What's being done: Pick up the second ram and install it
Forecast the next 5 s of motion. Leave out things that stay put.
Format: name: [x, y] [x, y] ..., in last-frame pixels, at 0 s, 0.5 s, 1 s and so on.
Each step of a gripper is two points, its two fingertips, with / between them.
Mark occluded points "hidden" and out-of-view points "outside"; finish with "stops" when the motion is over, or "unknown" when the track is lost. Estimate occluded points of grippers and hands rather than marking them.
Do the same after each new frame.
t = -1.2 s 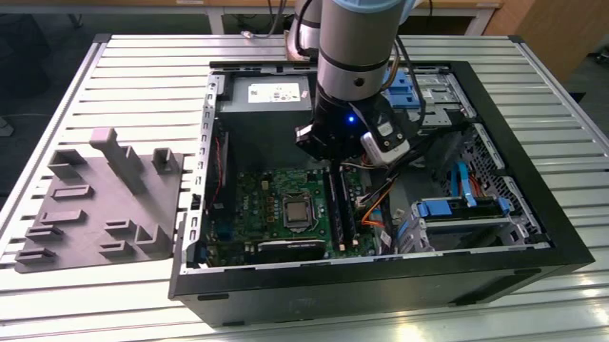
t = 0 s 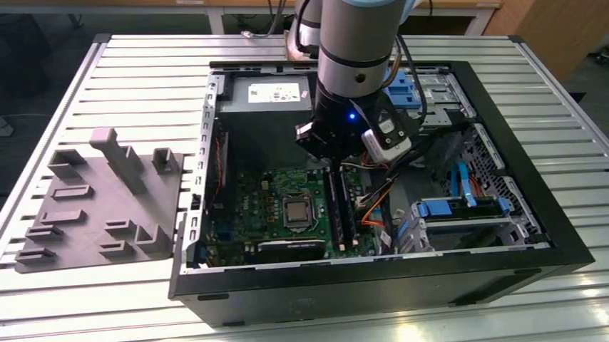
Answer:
robot gripper: [332, 167]/[338, 167] [332, 168]/[338, 168] [332, 169]/[338, 169] [333, 171]/[338, 171] [333, 172]/[339, 172] [333, 174]/[339, 174] [334, 175]/[339, 175] stops

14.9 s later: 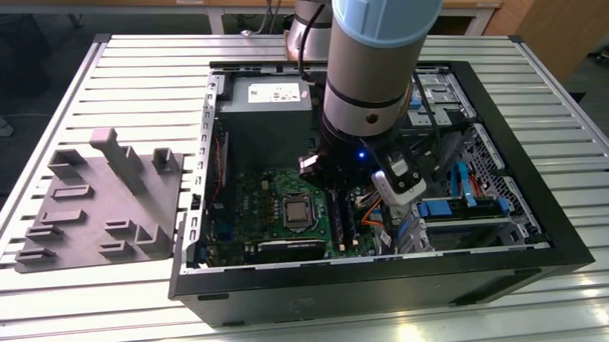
robot gripper: [339, 200]/[344, 200] [339, 202]/[345, 202] [340, 204]/[345, 204] [340, 205]/[345, 205] [340, 207]/[345, 207] [340, 208]/[345, 208] [341, 210]/[346, 210] [341, 213]/[347, 213] [342, 216]/[347, 216] [342, 219]/[348, 219] [342, 223]/[348, 223]

